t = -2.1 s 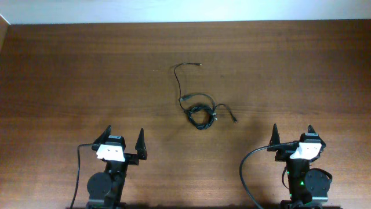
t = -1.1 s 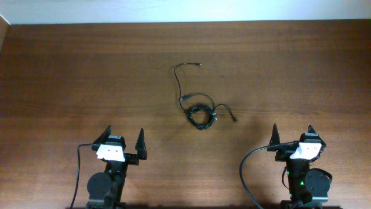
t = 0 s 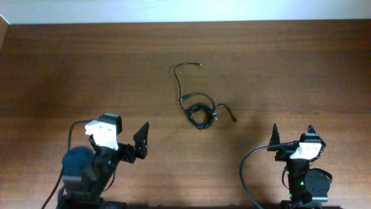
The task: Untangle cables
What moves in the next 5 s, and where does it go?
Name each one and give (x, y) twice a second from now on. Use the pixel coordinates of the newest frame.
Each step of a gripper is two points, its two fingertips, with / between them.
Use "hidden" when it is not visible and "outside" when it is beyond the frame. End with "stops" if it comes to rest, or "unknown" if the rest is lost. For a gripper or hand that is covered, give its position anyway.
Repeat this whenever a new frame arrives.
tangled black cable bundle: (200, 110) (200, 110) (199, 113) (191, 125) (180, 139) (181, 139) (186, 131) (198, 116) (195, 134) stops
robot's left gripper: (115, 116)/(147, 123) (155, 117)/(179, 120) (184, 117)/(197, 117) (171, 121)/(173, 121) (151, 130)/(177, 130) (167, 126)/(179, 139) (178, 135)/(180, 138) (182, 109)/(183, 109) (169, 115)/(196, 127) (182, 134)/(210, 136) (187, 170)/(203, 147)
robot's right gripper: (275, 125)/(307, 126) (275, 125)/(307, 126) (275, 125)/(308, 126) (275, 125)/(308, 126) (275, 125)/(307, 126) (275, 125)/(308, 126) (275, 125)/(308, 126) (275, 125)/(308, 126) (263, 126)/(286, 125) (259, 128)/(281, 127) (246, 136)/(265, 133)

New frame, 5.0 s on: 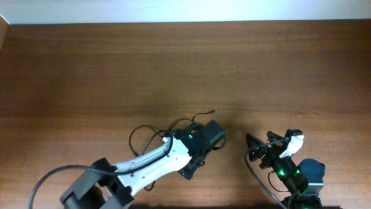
tangled black cable bundle: (195, 134) (192, 129) (181, 111) (183, 114) (184, 116) (182, 113) (180, 109) (181, 107) (186, 109) (192, 111) (194, 110)
robot's left gripper: (187, 170)/(205, 148) (191, 147)/(193, 144) (167, 115)/(167, 115) (170, 117)/(170, 117) (171, 117)/(171, 117) (171, 118)/(171, 118) (171, 117)/(171, 117) (170, 116)/(171, 116) (183, 117)/(183, 117) (184, 114)/(184, 114) (184, 113)/(185, 113)
robot's right gripper: (248, 135)/(267, 132) (235, 148)/(249, 138) (241, 143)/(243, 140) (237, 142)/(238, 137) (258, 81)/(283, 92) (194, 120)/(206, 119) (189, 119)/(189, 119) (179, 117)/(179, 117) (183, 111)/(196, 114) (211, 123)/(223, 123) (203, 117)/(204, 117)

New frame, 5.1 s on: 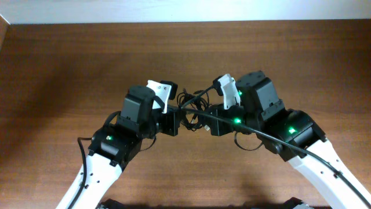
tangled black cable bundle: (194, 110) (199, 108) (204, 106) (198, 103) (190, 101) (190, 100) (186, 99) (186, 99) (185, 98) (191, 104) (193, 106)
robot's left gripper: (184, 112)/(185, 112) (194, 113)/(194, 113) (194, 111)/(194, 111) (186, 103)/(186, 103) (181, 104)/(181, 104) (179, 102)/(179, 102) (176, 99)/(176, 99) (176, 100)/(176, 100) (174, 99)/(174, 99) (179, 104)/(179, 104) (185, 112)/(185, 112)
robot's right gripper: (199, 116)/(200, 116) (192, 105)/(205, 104) (221, 125)/(228, 125) (211, 116)/(222, 116) (207, 110)/(214, 109) (204, 124)/(207, 124) (202, 119)/(208, 117) (203, 114)/(207, 113) (183, 111)/(183, 111) (178, 102)/(186, 100) (210, 117)/(234, 115)

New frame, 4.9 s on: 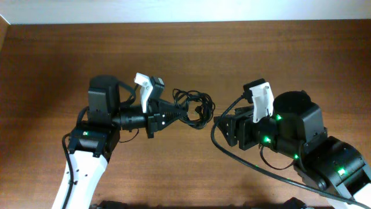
tangled black cable bundle: (195, 108) (191, 105) (209, 104) (218, 107) (205, 111) (189, 103) (184, 93) (189, 95) (200, 103) (206, 108) (207, 107)
robot's left gripper: (184, 110)/(184, 111) (183, 108)/(183, 108) (173, 90)/(185, 120) (187, 110)/(202, 124) (202, 106)/(204, 116) (177, 99)/(178, 100) (191, 96)/(191, 96) (185, 101)/(186, 101) (192, 101)/(193, 101) (170, 92)/(183, 100) (202, 110)/(209, 116)
robot's right gripper: (216, 119)/(235, 111) (199, 97)/(210, 114) (212, 103)/(212, 103) (224, 94)/(224, 94) (202, 107)/(202, 107) (215, 93)/(229, 107) (190, 96)/(190, 96) (204, 82)/(215, 93) (205, 94)/(205, 94) (214, 97)/(214, 97) (214, 97)/(214, 97)

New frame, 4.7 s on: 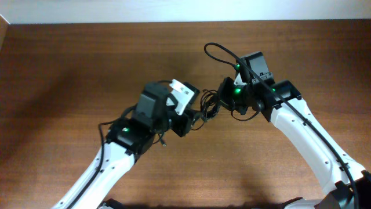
tangled black cable bundle: (206, 107) (207, 107) (202, 96) (200, 94) (199, 92) (197, 90) (192, 95) (202, 93) (210, 89) (217, 90) (221, 95)
robot's left gripper: (190, 106)/(200, 113) (197, 104)/(205, 109) (192, 96)/(193, 96) (187, 105)/(187, 105) (194, 113)/(194, 113) (184, 83)/(185, 83) (176, 85)/(176, 85) (189, 97)/(189, 97) (195, 92)/(201, 81) (213, 89)/(213, 88) (224, 89)/(224, 89)
robot's right gripper: (214, 97)/(214, 97) (214, 98)/(214, 98) (217, 103)/(217, 103) (231, 93)/(242, 97) (215, 107)/(225, 100) (220, 119)/(230, 112) (204, 96)/(210, 99) (203, 92)/(204, 92) (228, 79)/(229, 79) (228, 83)/(228, 83) (237, 89)/(237, 89)

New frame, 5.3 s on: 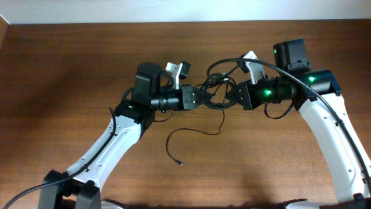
tangled black cable bundle: (217, 98) (225, 92) (205, 92) (203, 94) (200, 97) (184, 101) (189, 108) (197, 116) (186, 106) (182, 99) (177, 129)
robot's left gripper: (210, 97)/(210, 97) (206, 84)/(206, 84) (200, 70)/(200, 70) (199, 66)/(199, 66) (189, 67)/(189, 67) (181, 78)/(181, 78) (194, 91)/(194, 91) (194, 109)/(194, 109) (179, 87)/(179, 87) (163, 57)/(163, 57) (160, 77)/(156, 58)
robot's right gripper: (229, 95)/(229, 95) (241, 88)/(244, 87) (233, 95)/(243, 92) (207, 96)/(214, 86) (217, 91)/(217, 91) (235, 102)/(235, 102) (240, 127)/(260, 126) (224, 113)/(249, 117) (203, 120)/(226, 116) (191, 122)/(212, 116) (193, 124)/(193, 124)

